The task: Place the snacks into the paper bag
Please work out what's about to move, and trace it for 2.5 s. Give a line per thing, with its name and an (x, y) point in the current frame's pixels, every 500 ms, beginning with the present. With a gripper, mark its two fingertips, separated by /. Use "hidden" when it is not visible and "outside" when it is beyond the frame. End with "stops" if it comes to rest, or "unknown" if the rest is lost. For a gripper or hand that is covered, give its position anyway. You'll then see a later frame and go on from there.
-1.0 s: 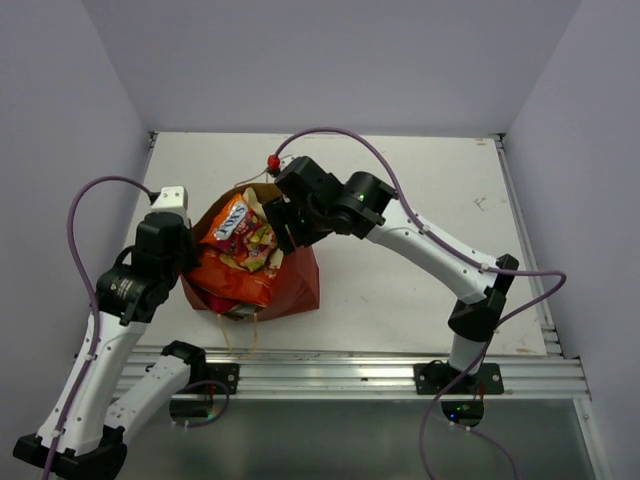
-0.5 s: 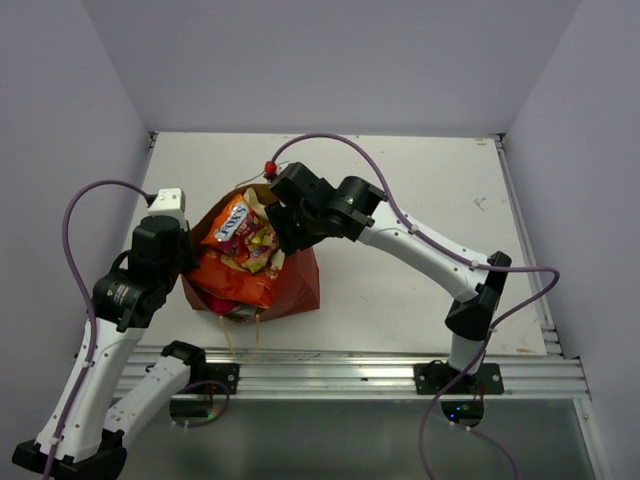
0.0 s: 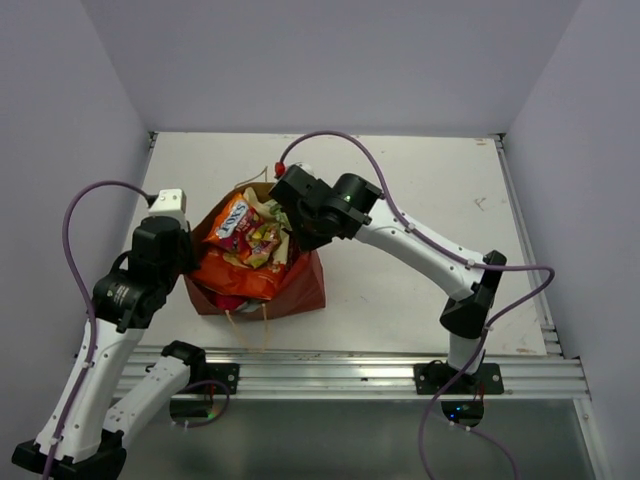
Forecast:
red paper bag filled with snacks: (255, 254) (274, 229) (324, 233) (326, 245) stops
robot's left gripper: (189, 247)/(189, 247) (205, 220)/(205, 220) (263, 234)/(263, 234) (266, 240)/(266, 240) (245, 203)/(277, 203) unknown
robot's right gripper: (308, 242)/(308, 242) (325, 214)/(325, 214) (385, 216)/(385, 216) (393, 240)/(393, 240) (384, 217)/(419, 212) unknown

